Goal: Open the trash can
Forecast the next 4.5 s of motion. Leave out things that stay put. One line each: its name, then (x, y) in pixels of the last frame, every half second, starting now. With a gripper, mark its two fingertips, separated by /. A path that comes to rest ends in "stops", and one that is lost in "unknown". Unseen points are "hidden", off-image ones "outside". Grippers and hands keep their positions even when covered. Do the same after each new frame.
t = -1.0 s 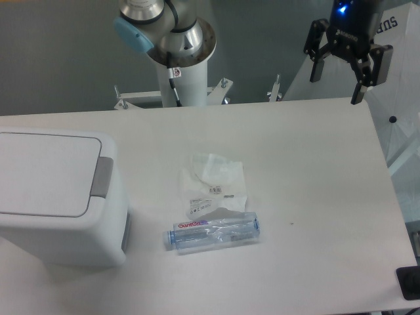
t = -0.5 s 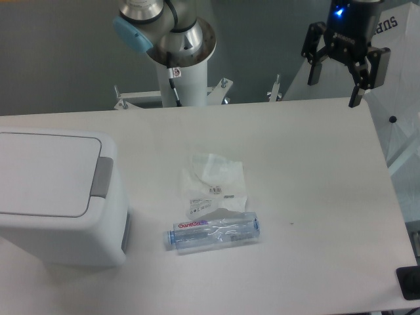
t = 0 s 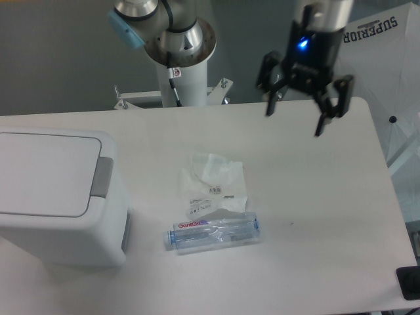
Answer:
gripper: (319, 132)/(272, 115) (267, 159)/(215, 148) (203, 176)/(150, 167) (168, 184)/(117, 175) (157, 187)/(107, 177) (157, 188)/(108, 178) (158, 188)/(109, 179) (158, 190)/(109, 181) (158, 190)/(110, 181) (170, 189)/(116, 179)

